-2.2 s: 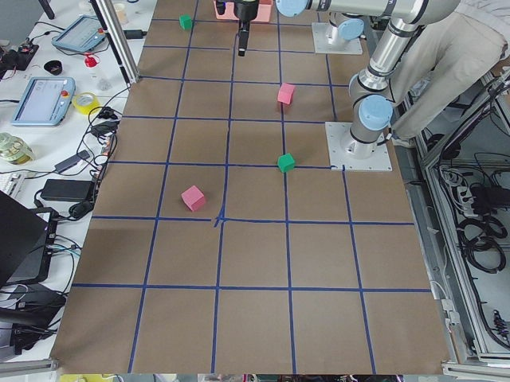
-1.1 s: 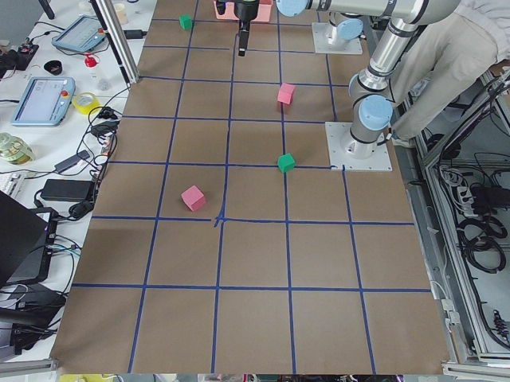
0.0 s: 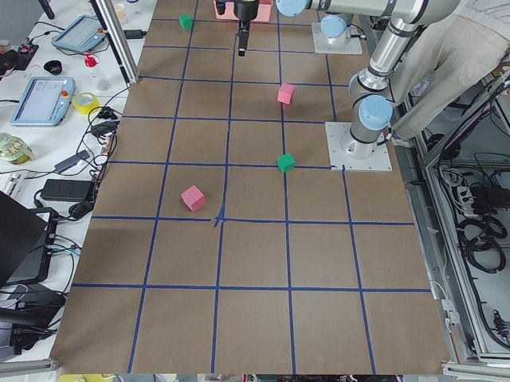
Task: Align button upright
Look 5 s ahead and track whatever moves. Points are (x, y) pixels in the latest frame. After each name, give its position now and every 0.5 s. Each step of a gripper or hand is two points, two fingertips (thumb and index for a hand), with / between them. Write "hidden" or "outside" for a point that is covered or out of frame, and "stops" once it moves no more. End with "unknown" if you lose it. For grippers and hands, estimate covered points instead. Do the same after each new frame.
human hand on the left: outside outside outside (489, 32)/(490, 37) (481, 45)/(480, 50) (468, 63)/(466, 69) (456, 81)/(452, 88) outside outside outside outside
robot's right gripper: outside outside outside outside (236, 0)/outside (239, 4)/outside (240, 5)/outside (243, 8)/outside stops

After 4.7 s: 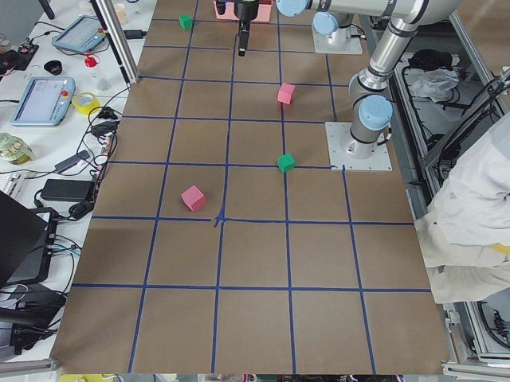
yellow-capped push button: hidden hidden hidden hidden hidden hidden hidden hidden hidden (230, 55) (234, 66)
robot's right gripper: (246, 11)/(247, 4) (245, 10)/(247, 2) (245, 10)/(246, 3) (246, 10)/(246, 6) (245, 6)/(246, 2) outside outside outside (222, 30)/(223, 26) (227, 60)/(229, 55) (231, 76)/(232, 71)

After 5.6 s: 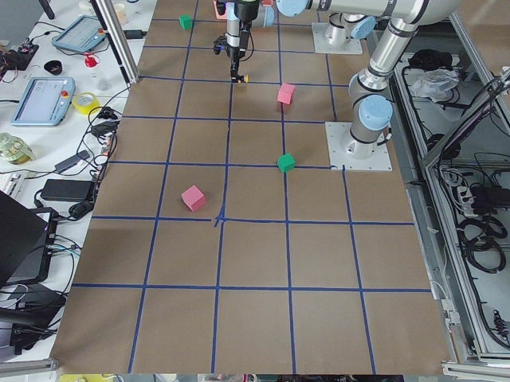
robot's left gripper: (242, 57)/(242, 41) (242, 57)/(242, 41) (240, 55)/(241, 40) (235, 49)/(235, 33) (238, 54)/(237, 38) (243, 60)/(242, 45) (242, 66)/(239, 52) (243, 76)/(241, 62) (244, 83)/(243, 70) (245, 87)/(245, 75) (245, 87)/(245, 77)
robot's right gripper: (234, 82)/(235, 77) (235, 84)/(236, 79) (235, 84)/(237, 77) (231, 71)/(233, 61) (226, 30)/(228, 20) outside outside outside outside outside outside

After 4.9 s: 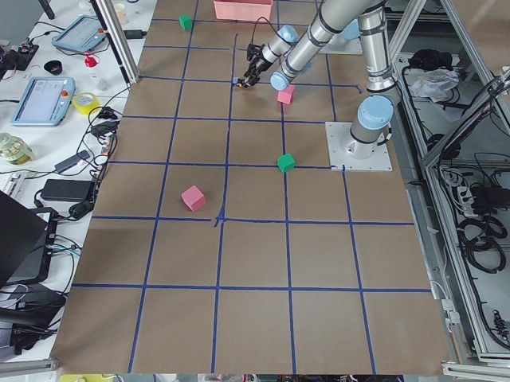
yellow-capped push button: (241, 82) (239, 81) (235, 77) (230, 73) hidden hidden hidden hidden hidden (229, 75) (229, 75)
robot's left gripper: (245, 87)/(245, 77) (243, 85)/(244, 79) (238, 79)/(238, 73) (234, 75)/(233, 69) (239, 69)/(236, 63) (239, 66)/(233, 60) (234, 66)/(227, 62) (235, 72)/(229, 69) (236, 72)/(228, 69) (237, 63)/(222, 54) (244, 52)/(230, 39)

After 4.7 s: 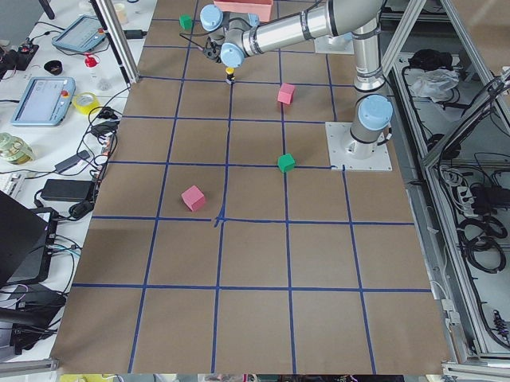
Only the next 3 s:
robot's left gripper: (238, 59)/(222, 49) (248, 51)/(236, 37) (243, 60)/(240, 44) (238, 64)/(236, 48) (238, 67)/(237, 53) (234, 64)/(235, 49) (230, 63)/(232, 46)

